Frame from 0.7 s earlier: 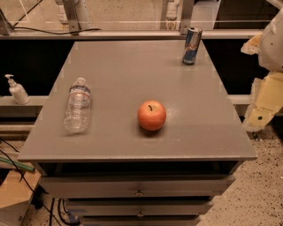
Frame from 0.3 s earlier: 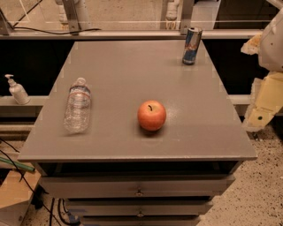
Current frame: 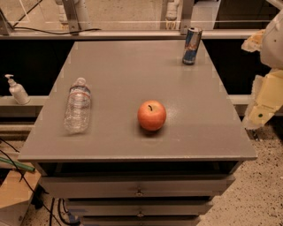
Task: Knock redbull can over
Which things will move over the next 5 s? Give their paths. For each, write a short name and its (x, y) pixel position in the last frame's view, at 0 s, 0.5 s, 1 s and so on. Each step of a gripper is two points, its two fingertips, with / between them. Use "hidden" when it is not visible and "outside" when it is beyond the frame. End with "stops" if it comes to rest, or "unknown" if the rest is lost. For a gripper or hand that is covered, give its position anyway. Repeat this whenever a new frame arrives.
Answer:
robot gripper: (249, 124)/(243, 46) (240, 112)/(238, 40) (233, 107)/(234, 40) (225, 103)/(232, 41) (212, 93)/(232, 42) (205, 82)/(233, 40) (199, 77)/(229, 39) (192, 73)/(223, 38) (183, 67)/(216, 37) (180, 61)/(214, 36) (176, 58)/(212, 34)

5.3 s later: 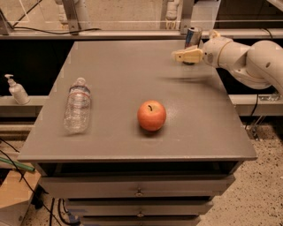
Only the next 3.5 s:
blue and silver Red Bull can: (192, 46) (192, 46) (191, 45) (186, 47) (177, 49) (174, 56) (172, 64) (170, 70)
robot gripper: (173, 56)/(211, 33) (171, 51)/(207, 33) (175, 46)/(199, 35) (176, 45)/(192, 37) (167, 52)/(181, 38) (164, 64)/(174, 47) (162, 73)/(170, 55) (161, 79)/(167, 60)

